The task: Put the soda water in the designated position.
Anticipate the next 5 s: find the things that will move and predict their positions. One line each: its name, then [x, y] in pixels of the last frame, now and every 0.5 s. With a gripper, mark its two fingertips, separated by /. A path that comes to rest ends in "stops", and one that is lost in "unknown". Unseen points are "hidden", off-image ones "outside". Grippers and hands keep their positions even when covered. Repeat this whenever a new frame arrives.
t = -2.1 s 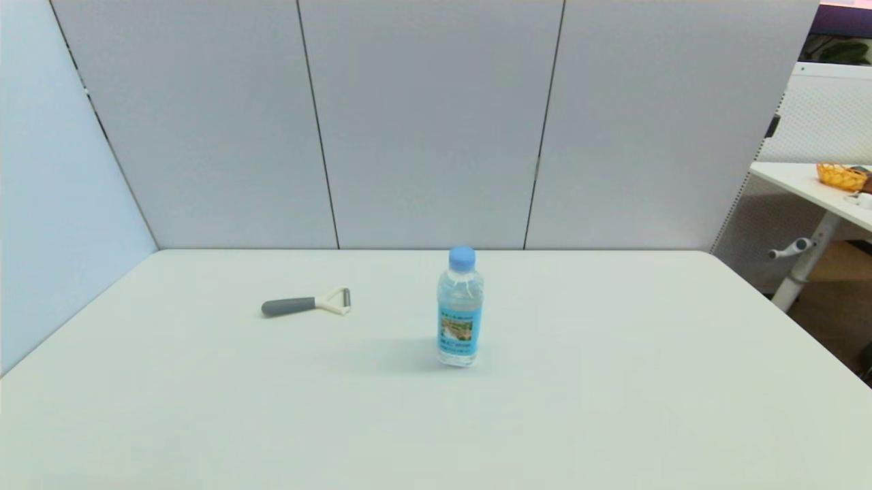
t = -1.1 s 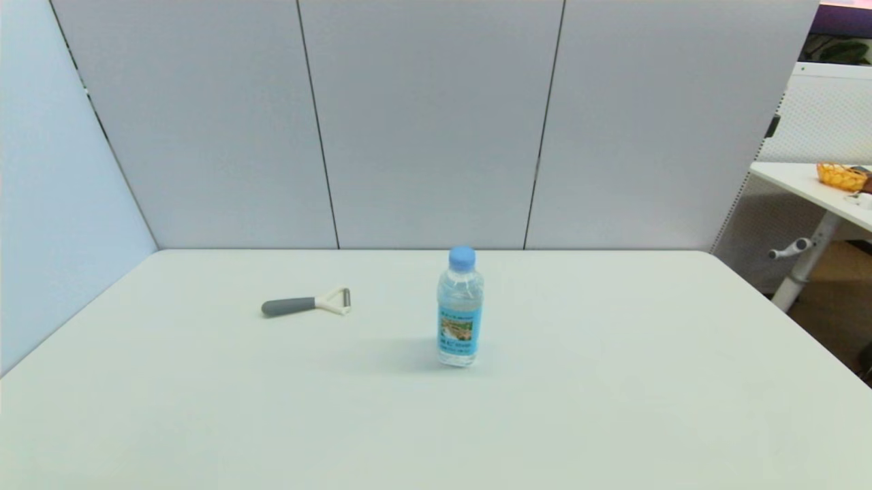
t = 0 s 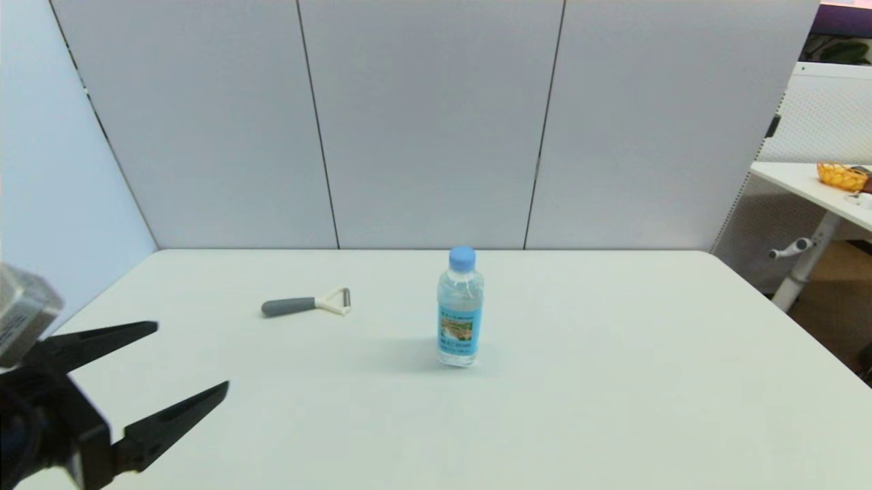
clear water bottle with blue cap and label: [461, 308] [461, 308] [461, 308] [461, 308] [461, 308] [461, 308] [461, 305] [462, 303] [462, 297] [441, 265] [355, 228]
robot's left gripper: [158, 327]/[232, 384] [337, 269]/[390, 317] [405, 268]/[458, 310] [434, 278]/[486, 317] [450, 277]/[502, 315] [452, 272]/[503, 308] [453, 273]/[504, 308] [462, 279]/[495, 302] [467, 279]/[492, 295] [448, 248]/[473, 262] [363, 208]/[387, 217]

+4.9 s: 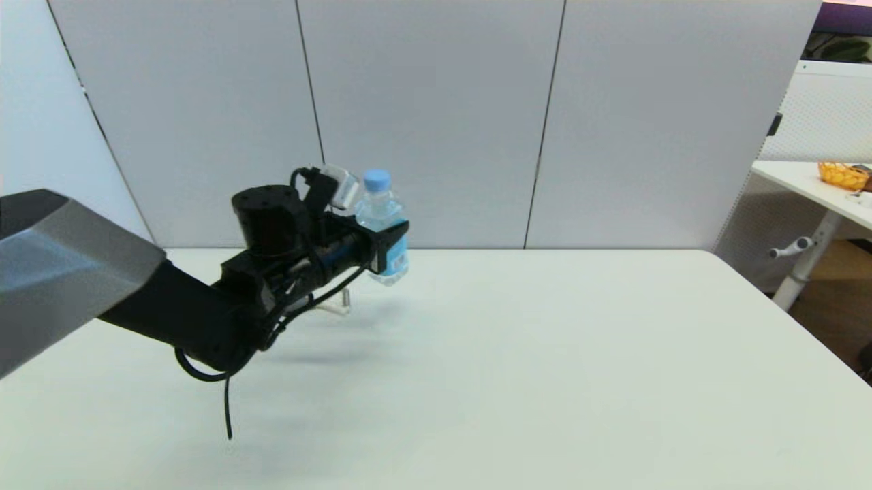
clear water bottle with blue cap and label: [383, 229] [281, 225] [210, 237] [210, 255] [213, 264] stops
robot's left gripper: [389, 214]/[413, 224] [281, 210]/[307, 216] [206, 224]/[236, 228] [206, 243]/[235, 246] [210, 250]/[238, 253] [210, 253]/[238, 256] [210, 254]/[238, 257] [207, 252]/[240, 255] [195, 250]/[245, 254] [156, 258]/[222, 264] [63, 238]/[164, 254]

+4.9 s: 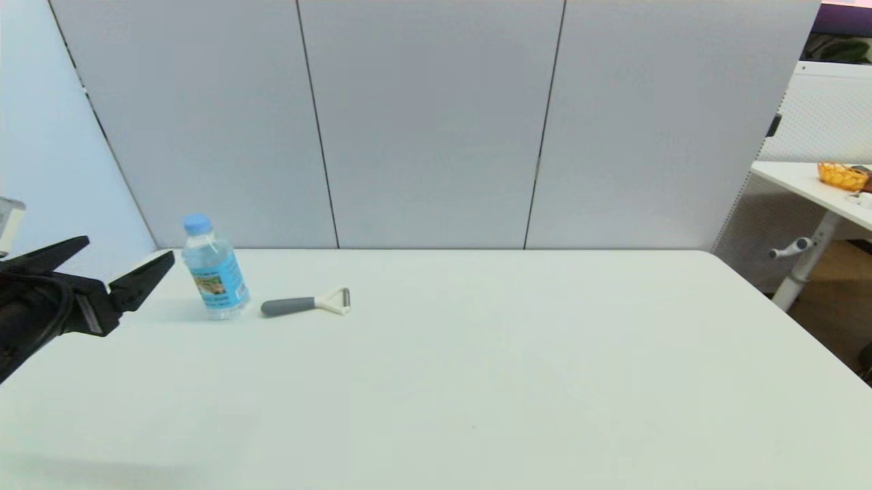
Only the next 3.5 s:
robot's left gripper: [79, 239]/[173, 254] outside/[114, 325] outside/[61, 475] outside outside outside stops

